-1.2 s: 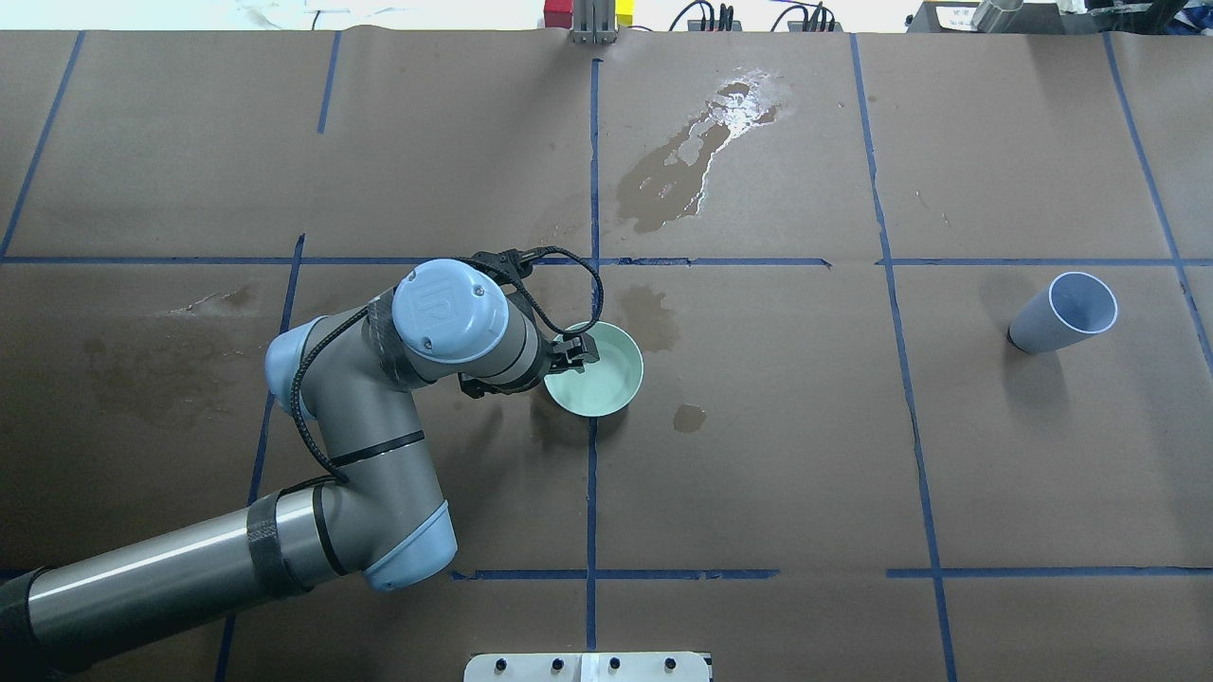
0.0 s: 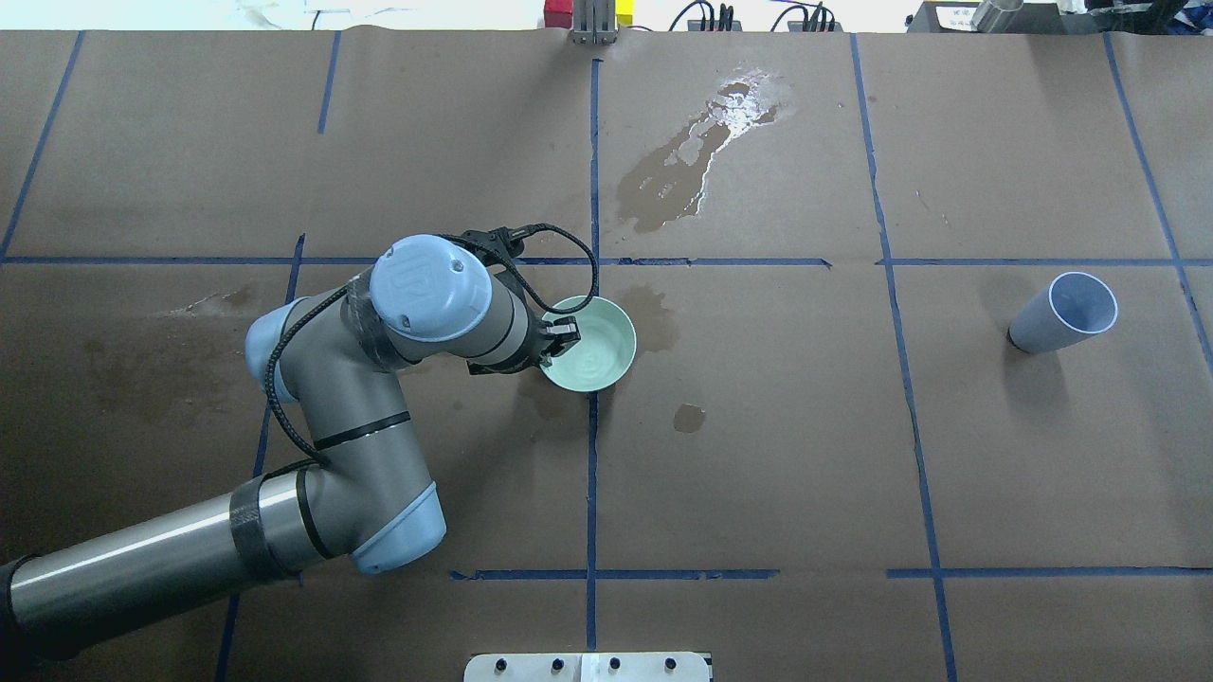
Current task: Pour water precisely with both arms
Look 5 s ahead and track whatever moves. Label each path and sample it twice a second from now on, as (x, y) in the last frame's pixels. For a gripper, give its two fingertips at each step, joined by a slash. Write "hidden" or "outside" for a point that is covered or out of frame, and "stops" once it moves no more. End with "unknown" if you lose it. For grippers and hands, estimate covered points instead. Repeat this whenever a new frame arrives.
pale green bowl: (588, 345) (512, 307) (346, 279) (184, 279) (86, 289) (93, 296) (122, 310) (138, 327) stops
robot's left gripper: (542, 364)/(544, 364) (478, 325)/(480, 324) (336, 286)/(338, 286) (130, 274)/(132, 274) (50, 293)/(52, 293) (57, 292)/(60, 292) (88, 316)/(90, 316) (92, 329)/(113, 329) (58, 315)/(115, 318) outside/(13, 281) outside

